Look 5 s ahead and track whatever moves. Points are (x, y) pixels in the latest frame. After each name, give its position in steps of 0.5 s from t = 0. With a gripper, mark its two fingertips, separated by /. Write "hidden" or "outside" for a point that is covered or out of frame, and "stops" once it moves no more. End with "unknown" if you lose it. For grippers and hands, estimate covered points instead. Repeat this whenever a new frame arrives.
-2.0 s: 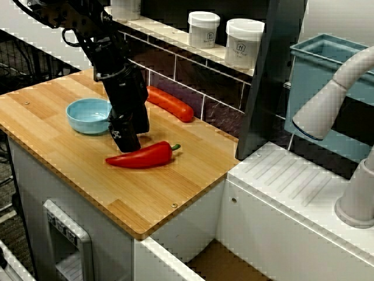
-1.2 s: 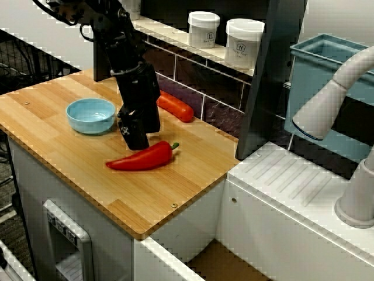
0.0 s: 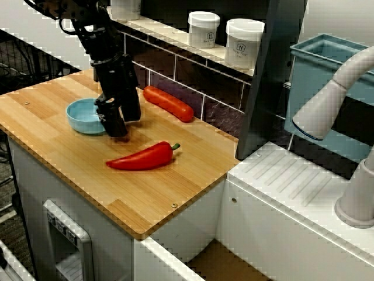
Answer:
light blue bowl: (91, 116) (81, 112) (69, 108) (66, 107) stops
red chili pepper: (146, 158) (146, 158) (146, 158) (146, 158) (146, 158) (146, 158) (146, 158) (146, 158) (146, 158) (145, 157) (136, 150)
black robot gripper: (119, 135)/(133, 119) (104, 127)/(119, 112) (87, 119)/(103, 106) (89, 121)/(105, 109) (112, 120)/(119, 109) (121, 128)/(120, 114) (130, 137)/(124, 120) (141, 145)/(133, 128) (154, 158)/(144, 141) (155, 171)/(146, 152) (140, 159)/(133, 144)

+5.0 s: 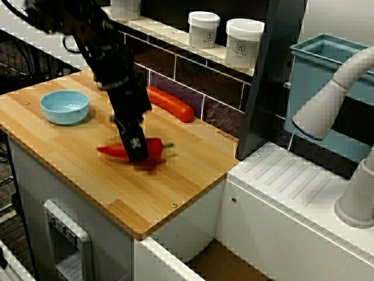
light blue bowl: (65, 107) (65, 107) (65, 107) (65, 107) (62, 105) (59, 108) stops
red chili pepper: (136, 150) (103, 90) (61, 65) (59, 87) (61, 93) (57, 98) (55, 101) stops
black robot gripper: (140, 159)/(133, 144) (103, 99)/(101, 87) (61, 74)/(60, 63) (60, 97)/(59, 85) (61, 104)/(60, 91) (57, 107)/(58, 92) (51, 97)/(53, 81) (40, 74)/(45, 60) (24, 77)/(36, 64) (17, 87)/(39, 75) (22, 106)/(47, 93)

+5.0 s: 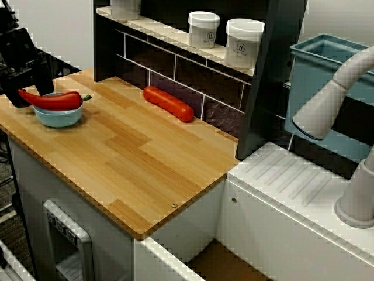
light blue bowl: (58, 110) (61, 111) (74, 116) (85, 125) (96, 135) (114, 142) (130, 150) (142, 159) (147, 163) stops
red chili pepper: (55, 101) (57, 102) (71, 108) (82, 117) (93, 126) (111, 133) (127, 141) (139, 151) (144, 154) stops
black robot gripper: (22, 106)/(47, 93) (30, 117)/(51, 100) (44, 122)/(65, 104) (53, 130)/(76, 112) (63, 139)/(87, 120) (79, 144)/(103, 125) (93, 152)/(116, 134) (102, 163)/(125, 145) (106, 165)/(129, 146) (108, 164)/(131, 146) (109, 165)/(130, 147)

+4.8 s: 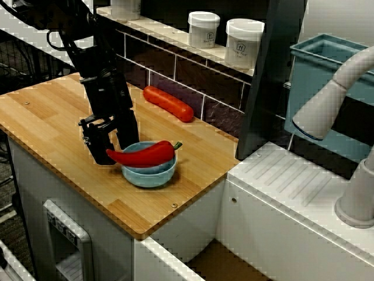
light blue bowl: (149, 164) (150, 164) (150, 164) (150, 164) (150, 164) (150, 164) (150, 164) (150, 164) (146, 160) (142, 156) (146, 157)
red chili pepper: (146, 156) (146, 156) (147, 156) (147, 156) (147, 156) (147, 156) (147, 156) (147, 156) (143, 155) (136, 153) (127, 134)
black robot gripper: (108, 164)/(131, 146) (110, 167)/(129, 149) (109, 167)/(125, 148) (102, 153)/(117, 136) (104, 139)/(119, 124) (128, 143)/(132, 126) (140, 149)/(137, 132) (144, 160)/(137, 142) (149, 167)/(140, 148) (153, 170)/(141, 150) (144, 150)/(134, 131)

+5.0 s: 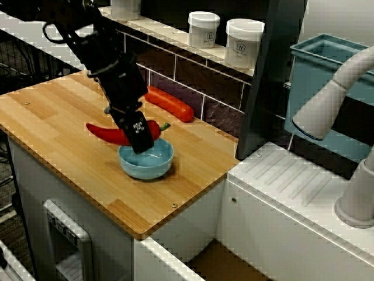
red chili pepper: (127, 134) (107, 109) (75, 84) (69, 92) (62, 100) (72, 114) (74, 117) (87, 120) (95, 122) stops
black robot gripper: (144, 150)/(134, 131) (124, 125)/(115, 108) (92, 97)/(86, 81) (85, 105)/(79, 89) (78, 113)/(72, 97) (79, 118)/(72, 102) (81, 119)/(72, 102) (100, 120)/(91, 103) (116, 109)/(111, 95) (126, 116)/(127, 97) (137, 124)/(142, 105)

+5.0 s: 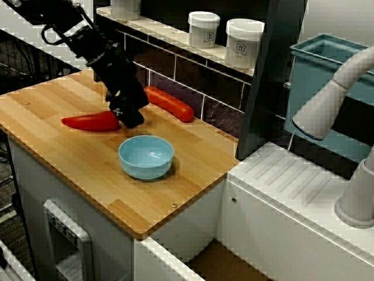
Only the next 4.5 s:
black robot gripper: (137, 124)/(142, 105) (149, 129)/(157, 111) (162, 133)/(172, 116) (169, 136)/(180, 119) (175, 135)/(186, 117) (178, 133)/(188, 115) (181, 130)/(190, 111) (184, 127)/(192, 107) (188, 132)/(195, 112) (191, 136)/(197, 116)

